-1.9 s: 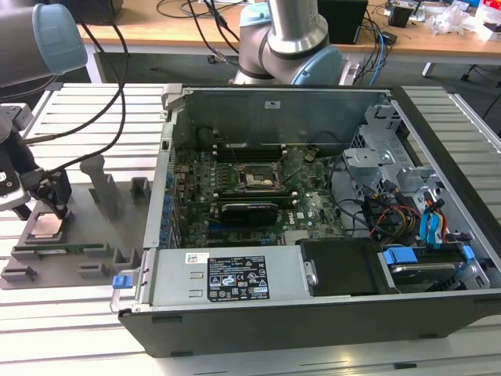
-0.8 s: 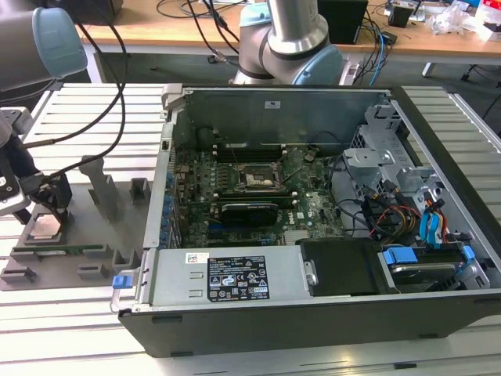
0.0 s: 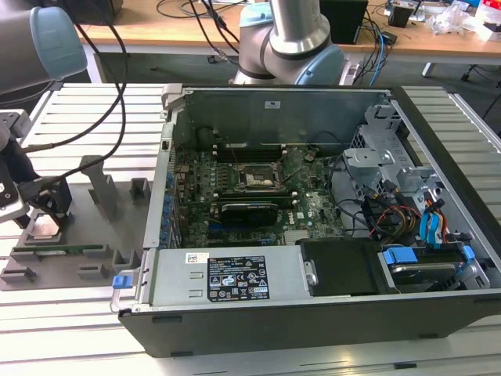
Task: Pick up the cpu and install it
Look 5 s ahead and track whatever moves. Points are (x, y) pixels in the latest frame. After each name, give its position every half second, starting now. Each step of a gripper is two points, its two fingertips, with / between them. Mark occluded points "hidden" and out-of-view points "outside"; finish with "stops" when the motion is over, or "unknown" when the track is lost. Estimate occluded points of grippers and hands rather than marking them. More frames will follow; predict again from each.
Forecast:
square silver CPU: (45, 226) (45, 226) (45, 226) (45, 226) (45, 226) (45, 226) (45, 226) (45, 226) (42, 224) (38, 220) (34, 215)
gripper: (76, 235)/(44, 237) (78, 237)/(46, 239) (79, 237)/(48, 239) (78, 237)/(47, 239) (78, 238)/(47, 240) (75, 238)/(50, 240) (75, 238)/(50, 240) (75, 238)/(50, 240) (73, 236)/(48, 237) (71, 232)/(45, 234) (68, 229)/(42, 231)

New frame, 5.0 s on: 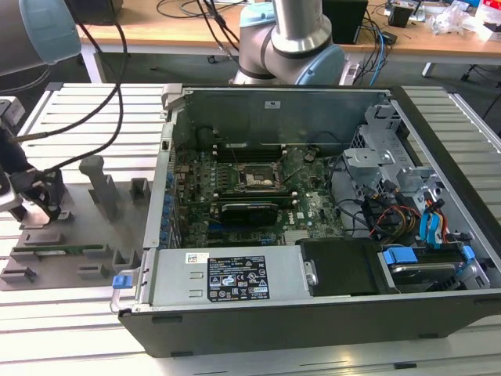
square silver CPU: (34, 215) (31, 211) (27, 207) (23, 202) (19, 198) (15, 193) (11, 188) (6, 182) (3, 175) (0, 167) hidden
gripper: (68, 229)/(42, 231) (65, 225)/(38, 227) (61, 221)/(34, 222) (58, 217)/(30, 219) (56, 214)/(27, 215) (53, 210)/(24, 212) (49, 206)/(20, 208) (46, 202)/(16, 203) (39, 193)/(8, 195) (35, 189)/(3, 190) (33, 185)/(1, 187)

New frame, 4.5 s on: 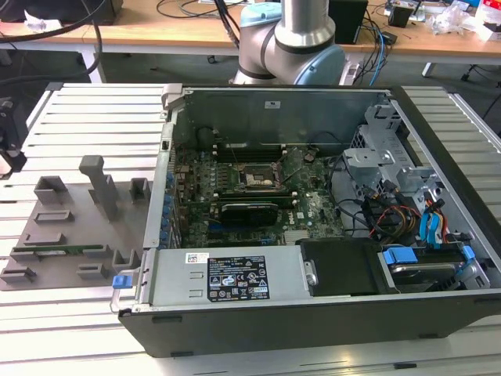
square silver CPU: (0, 167) hidden hidden hidden hidden hidden hidden hidden hidden hidden (3, 129)
gripper: (35, 189)/(3, 190) (33, 185)/(1, 187) (31, 182)/outside (30, 180)/outside (26, 176)/outside (22, 171)/outside (15, 163)/outside (14, 160)/outside (19, 160)/outside (27, 160)/outside (41, 159)/(6, 161)

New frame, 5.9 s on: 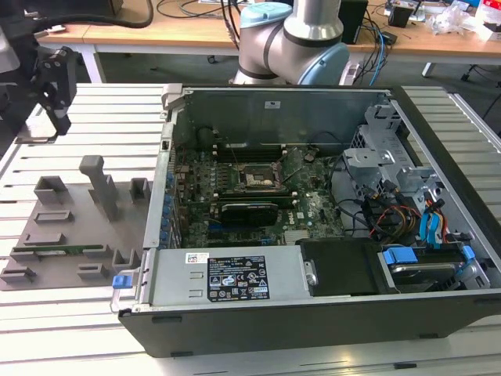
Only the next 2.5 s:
square silver CPU: (38, 130) (56, 130) (75, 130) (95, 130) (111, 130) (121, 130)
gripper: (78, 158)/(44, 160) (93, 158)/(59, 159) (109, 158)/(75, 159) (129, 157)/(95, 159) (143, 157)/(110, 158) (155, 156)/(121, 158)

